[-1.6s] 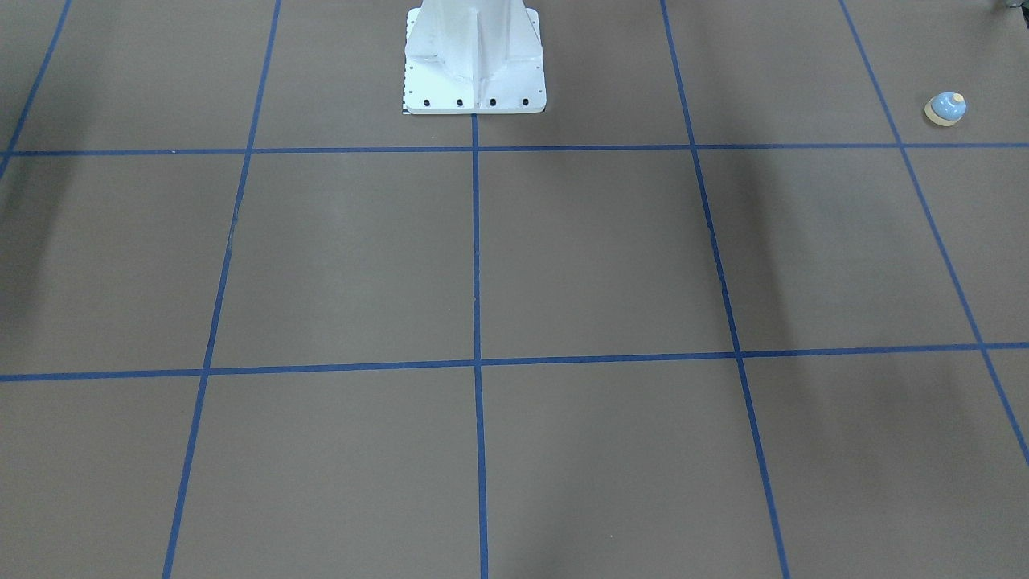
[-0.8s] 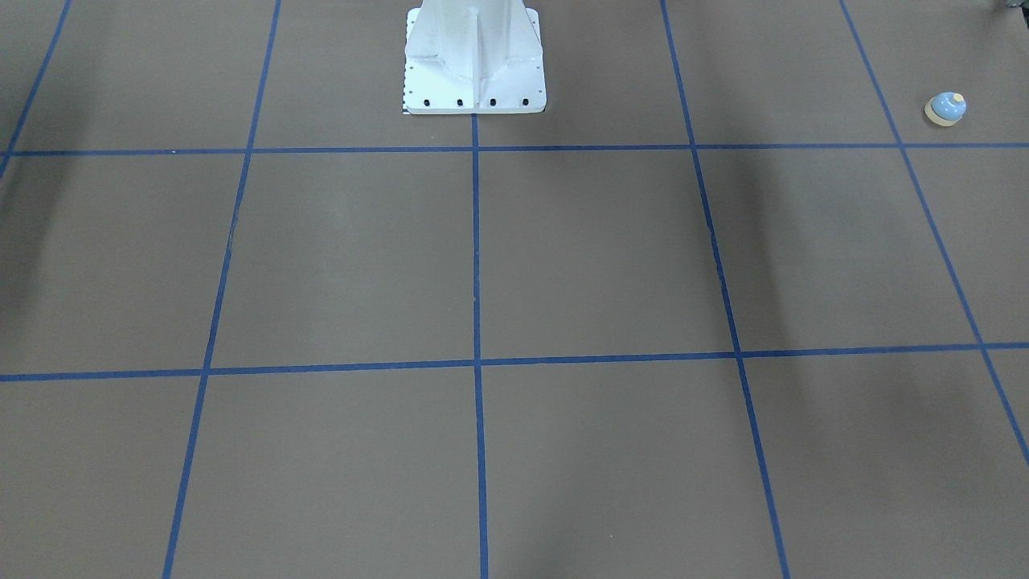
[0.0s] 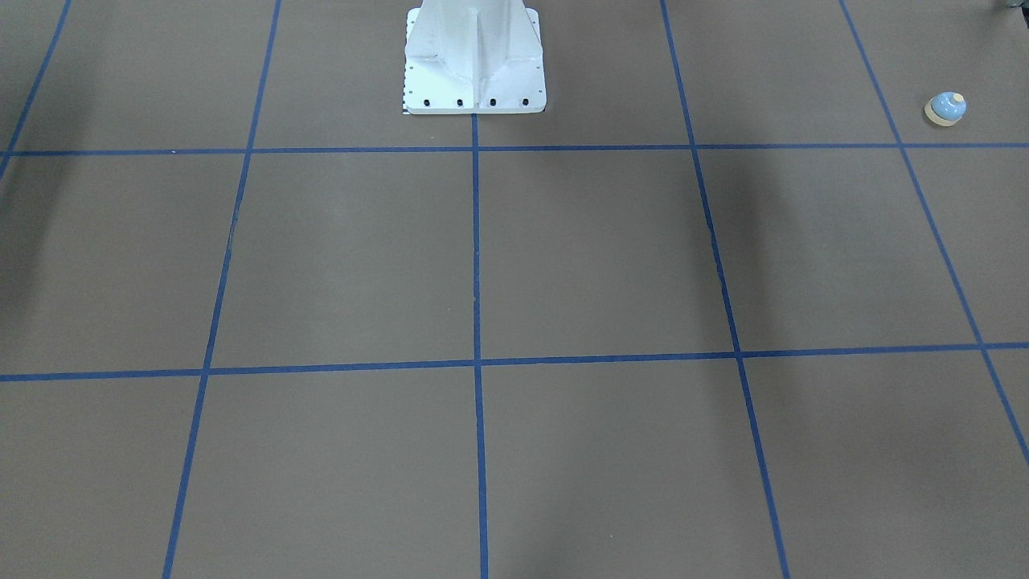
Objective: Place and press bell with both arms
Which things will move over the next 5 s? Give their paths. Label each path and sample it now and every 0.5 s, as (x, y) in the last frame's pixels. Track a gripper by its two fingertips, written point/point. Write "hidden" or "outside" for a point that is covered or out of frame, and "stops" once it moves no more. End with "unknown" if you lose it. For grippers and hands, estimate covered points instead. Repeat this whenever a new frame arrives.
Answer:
robot's left gripper: outside outside outside outside outside/(1003, 152) (1024, 141)/(976, 132) (980, 136)/(934, 130) (976, 123)/(930, 119) (973, 117)/(927, 112) stops

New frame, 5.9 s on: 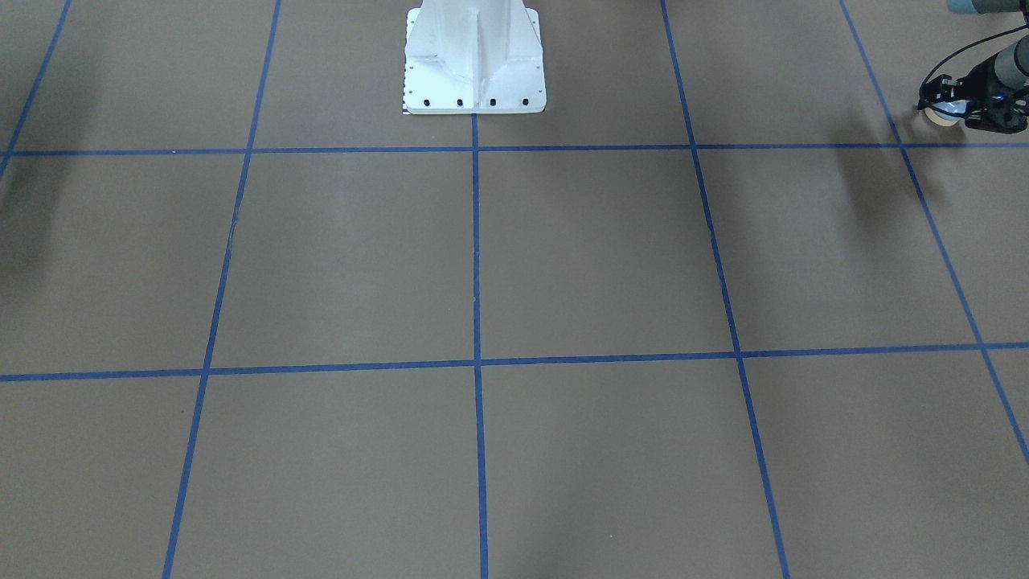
small blue bell: (945, 109) (945, 109) (945, 109) (945, 110) (936, 118) (927, 126) (918, 142) (905, 197) (867, 243) (768, 264) (669, 286)
robot's left gripper: (960, 113)/(921, 106) (961, 112)/(921, 106) (961, 112)/(921, 106) (956, 113)/(923, 107) (945, 114)/(915, 108) (927, 119)/(898, 110) (927, 146)/(897, 136) (918, 199)/(886, 188) (892, 263)/(856, 250) (841, 312)/(800, 299) (689, 300)/(647, 290)

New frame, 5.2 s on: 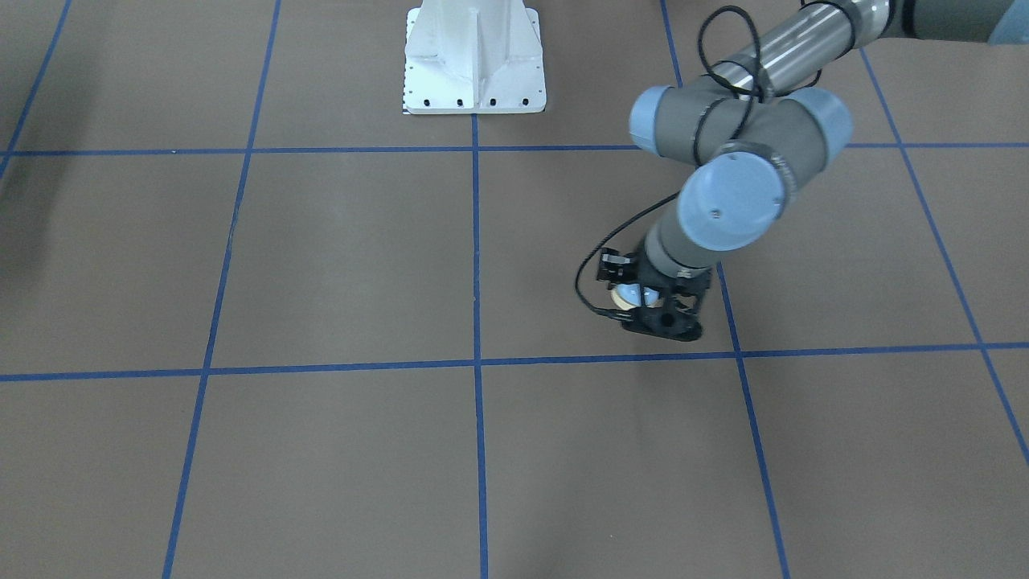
small blue bell: (632, 294) (527, 285) (489, 276) (484, 268) (479, 259) hidden hidden hidden hidden (478, 257) (478, 257)
robot's left gripper: (622, 287)/(580, 280) (520, 273)/(480, 271) (503, 257)/(464, 254) (498, 254)/(460, 251) (495, 253)/(458, 250) (501, 253)/(449, 248) (493, 257)/(439, 250) (522, 284)/(460, 277) (658, 293)/(594, 276) (851, 283)/(783, 257) outside/(967, 236)

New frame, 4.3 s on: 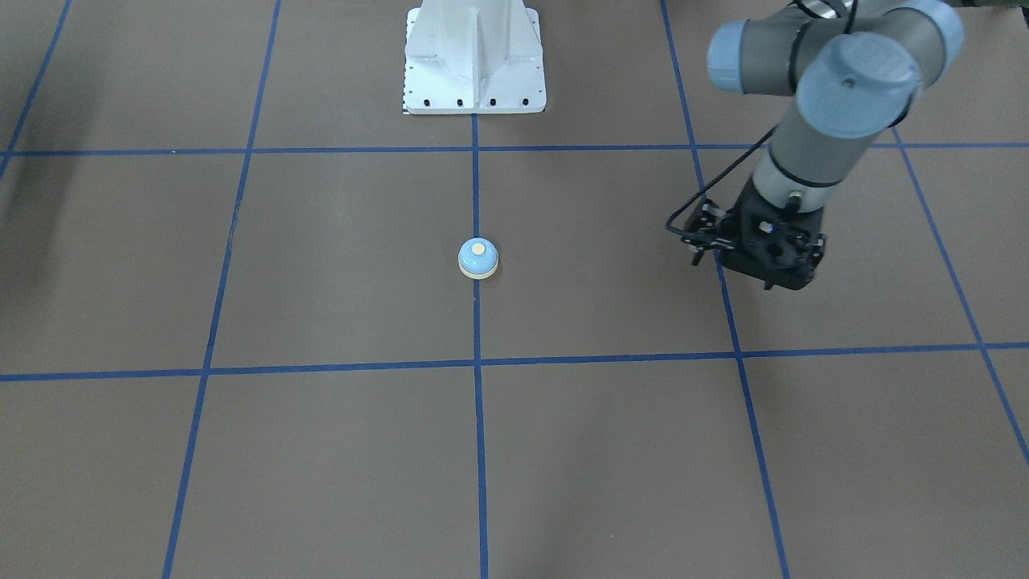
robot's left gripper: (755, 286)/(690, 263) (959, 277)/(886, 249) outside/(1020, 219) outside outside outside outside stops
robot's right gripper: outside outside outside (24, 224)/outside (200, 250)/(127, 281) (337, 235)/(269, 257) (420, 236)/(373, 247) (461, 246)/(459, 246) (467, 246)/(467, 246) stops

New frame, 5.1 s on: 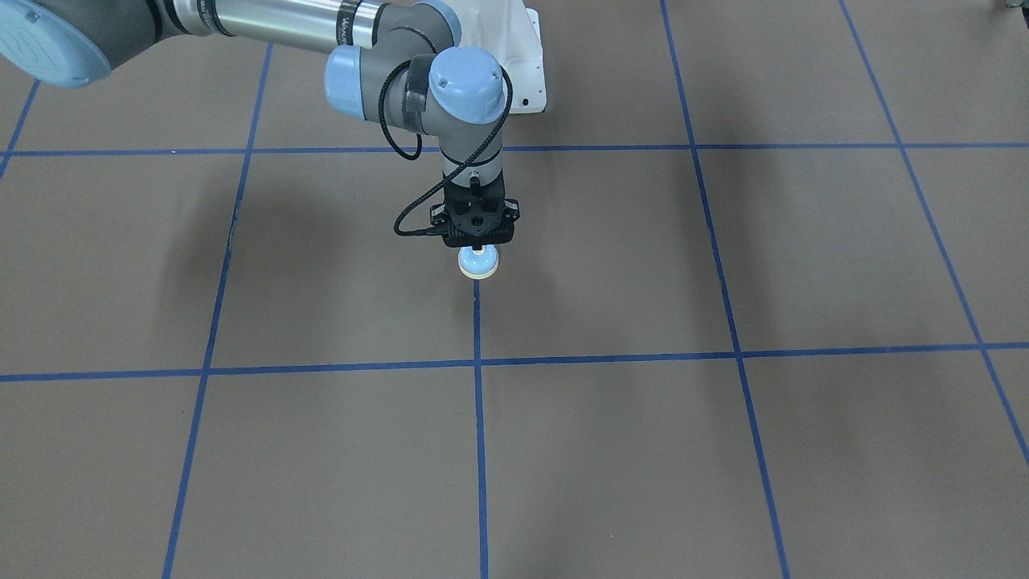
robot's right gripper: (474, 248)/(474, 248) (474, 251)/(474, 251) (475, 250)/(475, 250) (482, 242)/(482, 242) (457, 257)/(449, 258) (343, 299)/(284, 312) (124, 326)/(42, 349) outside outside outside outside

